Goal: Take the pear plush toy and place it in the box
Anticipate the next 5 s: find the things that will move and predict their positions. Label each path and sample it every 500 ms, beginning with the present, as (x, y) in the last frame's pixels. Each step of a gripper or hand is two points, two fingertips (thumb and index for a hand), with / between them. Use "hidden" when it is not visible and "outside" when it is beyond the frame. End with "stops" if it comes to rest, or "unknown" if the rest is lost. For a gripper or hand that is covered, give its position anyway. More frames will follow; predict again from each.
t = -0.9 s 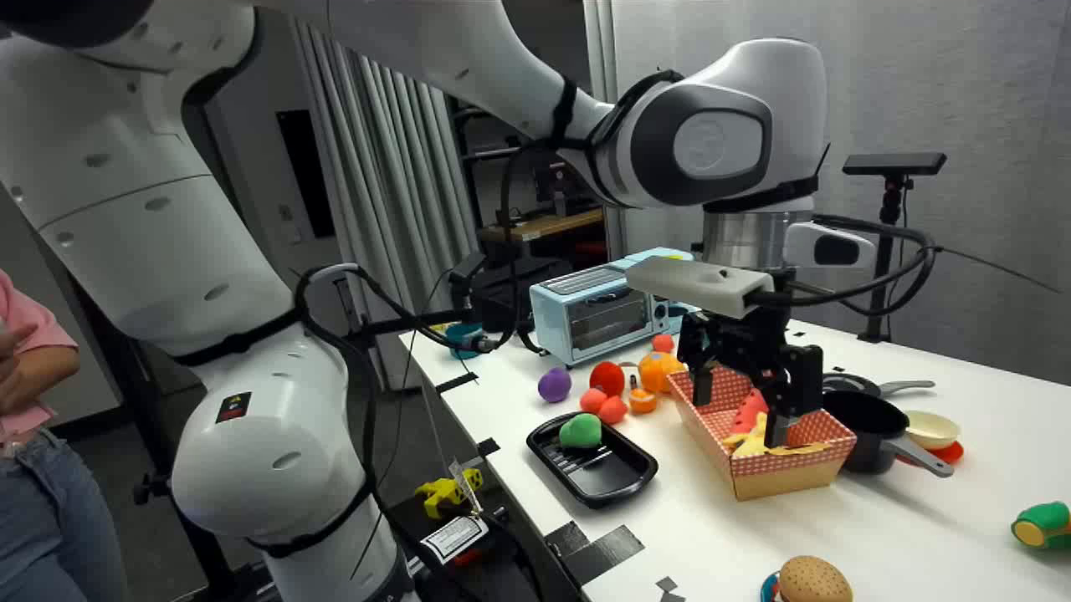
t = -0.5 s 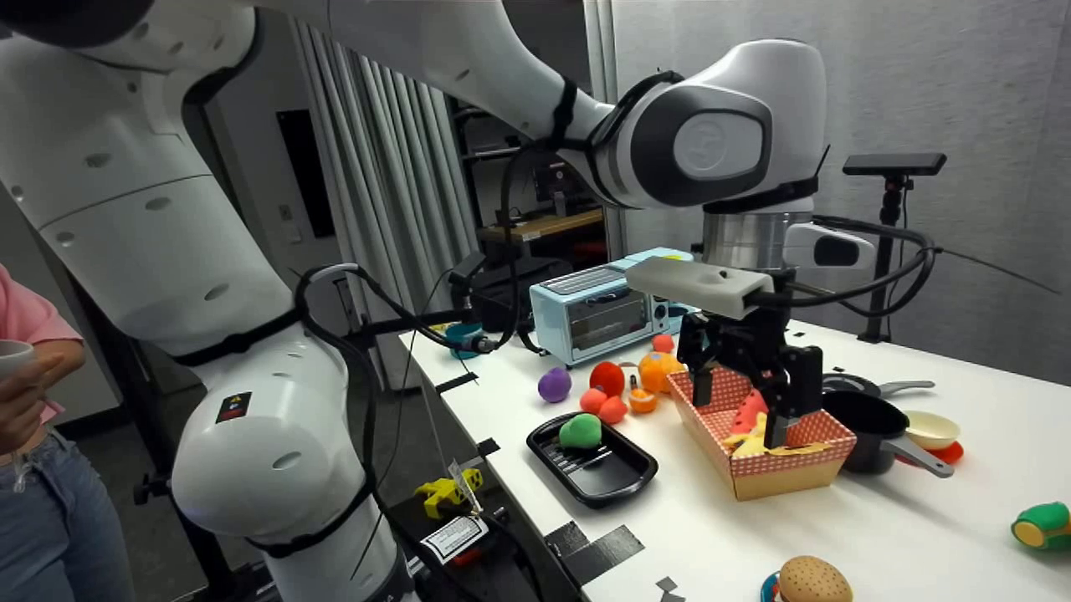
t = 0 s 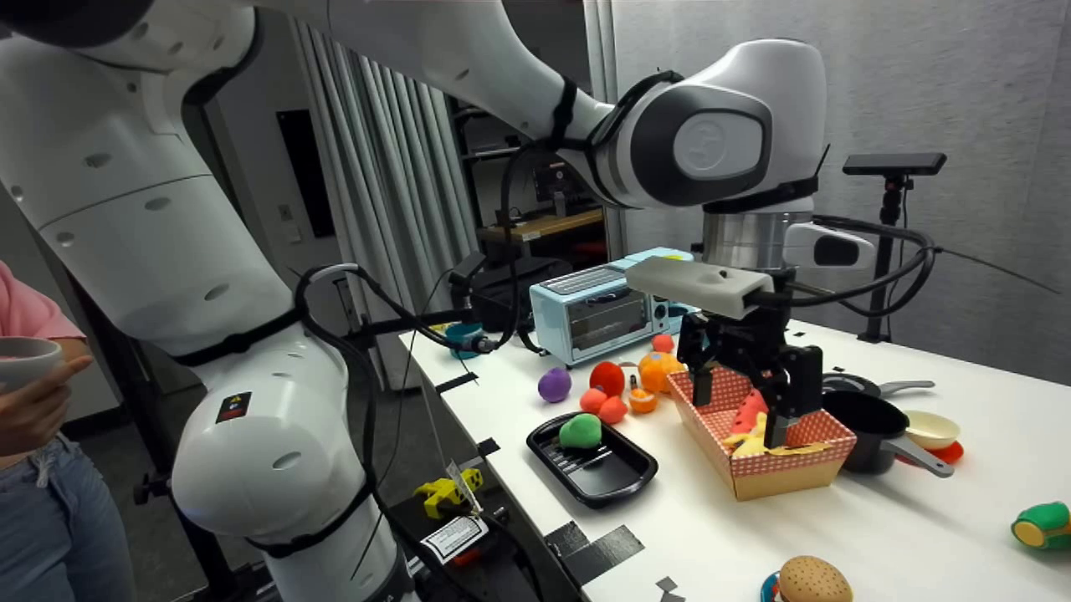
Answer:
human hand: (23, 353)/(90, 358) (25, 328)/(92, 336) (35, 297)/(89, 305) (82, 293)/(132, 296) (107, 296)/(154, 300) (84, 285)/(131, 287) (18, 306)/(79, 308) (84, 326)/(135, 330) (132, 331)/(177, 331) (147, 344)/(181, 344) (137, 363)/(177, 358)
gripper: (773, 445)/(705, 408) (772, 445)/(704, 408) (754, 419)/(689, 391) (697, 381)/(639, 366) (642, 368)/(591, 358) (619, 364)/(569, 357) (618, 363)/(567, 356) (612, 377)/(562, 369) (589, 389)/(543, 381) (588, 396)/(548, 384) (595, 411)/(558, 398)

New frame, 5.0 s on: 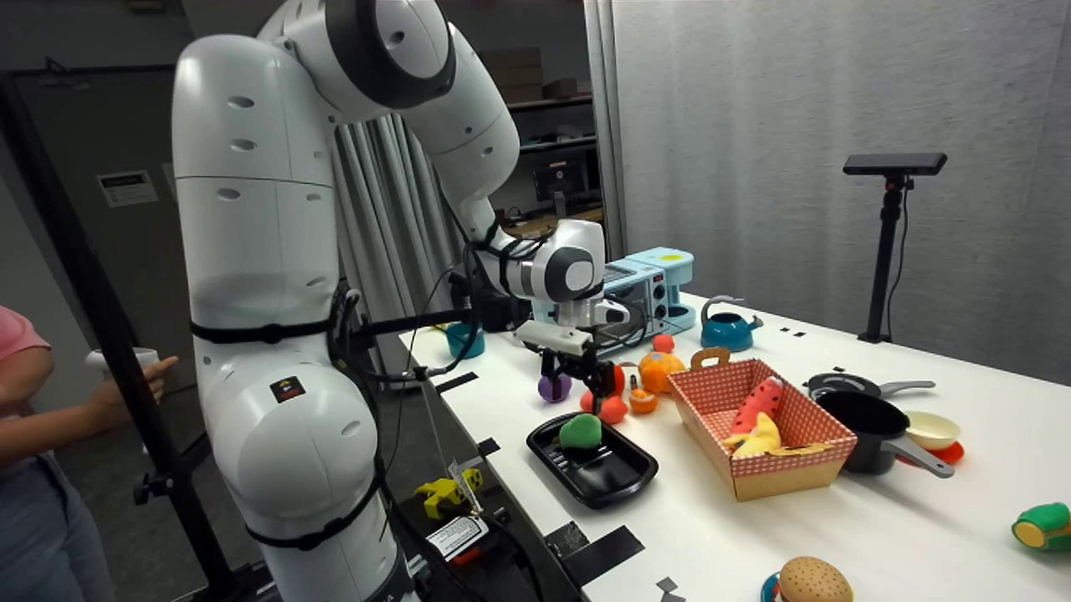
green pear plush toy: (581, 431) (581, 431) (581, 431) (587, 427) (630, 367) (678, 317) (709, 324) (713, 373) (715, 405) stops
human hand: (137, 363)/(177, 358) (149, 373)/(187, 372) (143, 371)/(180, 374) (115, 330)/(155, 335) (128, 295)/(166, 297) (147, 290)/(184, 292) (163, 305)/(200, 309) (164, 299)/(202, 305) (135, 285)/(176, 283) (86, 274)/(136, 262) (56, 274)/(110, 258)
gripper: (595, 411)/(558, 398) (601, 426)/(565, 412) (597, 439)/(567, 427) (590, 433)/(580, 429) (615, 382)/(608, 380) (682, 314)/(675, 313) (714, 307)/(708, 307) (723, 310)/(700, 309) (727, 308)/(692, 306) (701, 315)/(668, 307) (652, 318)/(619, 306)

